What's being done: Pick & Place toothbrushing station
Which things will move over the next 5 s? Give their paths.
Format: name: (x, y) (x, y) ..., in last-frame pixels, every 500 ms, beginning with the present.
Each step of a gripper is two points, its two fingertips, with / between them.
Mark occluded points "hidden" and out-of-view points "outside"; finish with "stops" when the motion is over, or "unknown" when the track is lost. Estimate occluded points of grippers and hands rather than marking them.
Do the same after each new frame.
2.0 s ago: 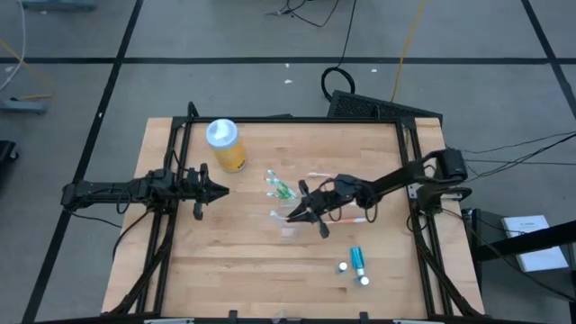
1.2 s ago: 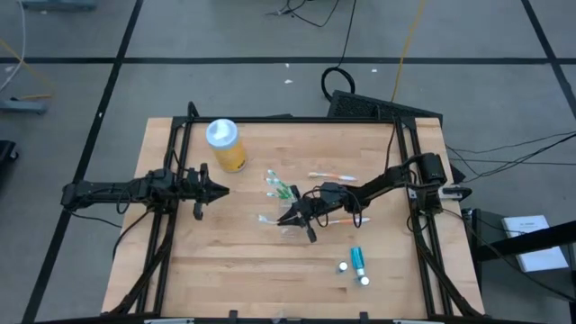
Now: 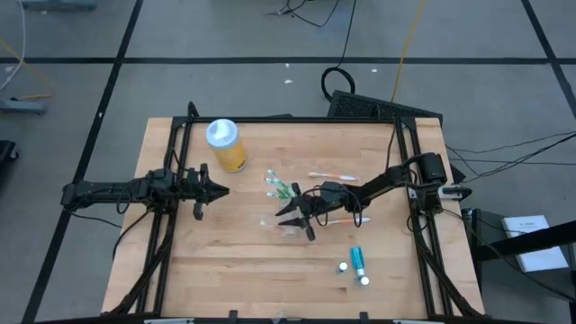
orange and white toothbrush: (346, 221) (346, 221) (346, 221) (346, 221) (346, 221) (346, 221) (346, 221) (346, 221) (343, 218) (335, 215) (322, 212)
right gripper: (275, 215)/(277, 225) (291, 205)/(292, 215) (314, 206)/(316, 216) (320, 215)/(323, 225) (322, 220)/(325, 230) (321, 221)/(323, 231) (320, 221)/(322, 227) (320, 221)/(321, 225) (317, 217)/(318, 221) (309, 212)/(310, 216) (299, 208)/(299, 213)

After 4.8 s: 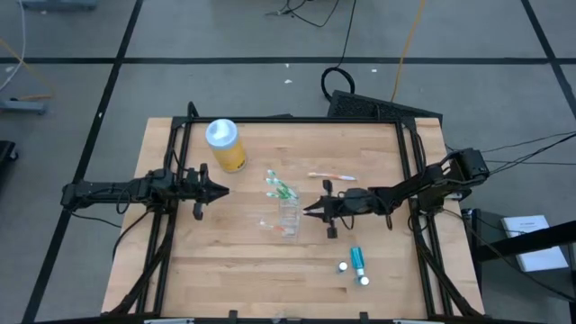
orange and white toothbrush: (327, 213) (315, 211) (304, 209) (289, 208) (285, 213) (281, 219) stops
right gripper: (302, 210)/(303, 214) (293, 207)/(294, 211) (284, 204)/(284, 208) (270, 203)/(270, 208) (266, 208)/(267, 213) (263, 213)/(263, 218) (262, 215)/(264, 220) (262, 214)/(264, 221) (263, 211)/(265, 221) (269, 207)/(271, 219) (290, 201)/(292, 212)

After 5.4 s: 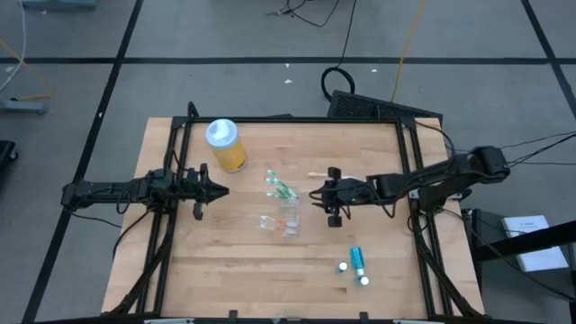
right gripper: (310, 193)/(311, 204) (325, 193)/(325, 203) (325, 196)/(325, 206) (343, 218)/(347, 228) (354, 237)/(360, 245) (349, 244)/(355, 252) (346, 245)/(353, 251) (348, 241)/(355, 248) (350, 237)/(357, 244) (348, 239)/(354, 246) (342, 245)/(347, 251)

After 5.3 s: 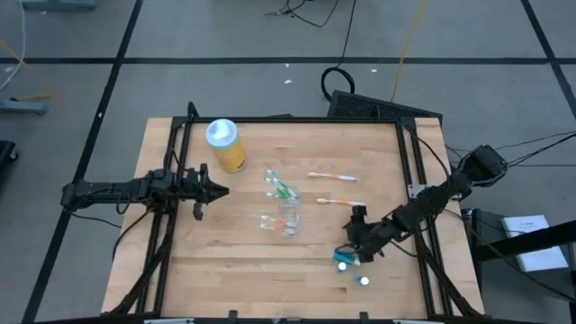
right gripper: (338, 248)/(344, 254) (341, 239)/(341, 247) (345, 254)/(349, 261) (342, 248)/(347, 255) (340, 244)/(346, 251) (341, 241)/(347, 249) (343, 234)/(348, 247) (341, 236)/(349, 248) (340, 238)/(349, 248) stops

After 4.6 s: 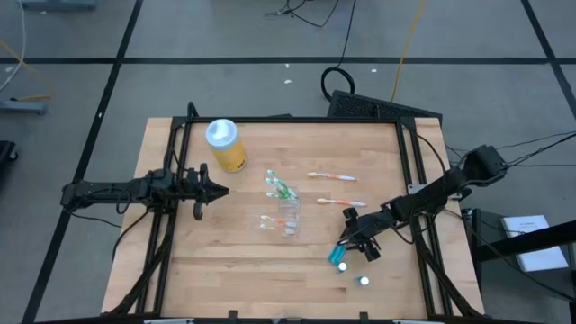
teal toothpaste tube: (338, 252) (337, 252) (335, 252) (334, 252) (324, 238) (311, 221) (299, 204) (293, 202) (289, 205) stops
right gripper: (338, 241)/(346, 249) (339, 242)/(345, 248) (339, 243)/(344, 248) (339, 243)/(343, 248) (328, 230)/(332, 234) (314, 213)/(318, 218) (300, 197)/(304, 201) (295, 195)/(299, 199) (292, 196)/(297, 201) stops

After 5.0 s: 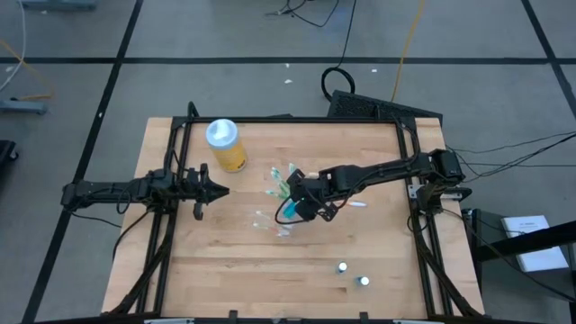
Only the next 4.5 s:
right gripper: (293, 200)/(298, 204) (291, 199)/(296, 203) (292, 201)/(296, 205) (293, 204)/(297, 208) (293, 205)/(297, 210) (291, 205)/(296, 212) (289, 203)/(294, 214) (308, 198)/(312, 208) (318, 197)/(321, 207) (318, 198)/(321, 208)

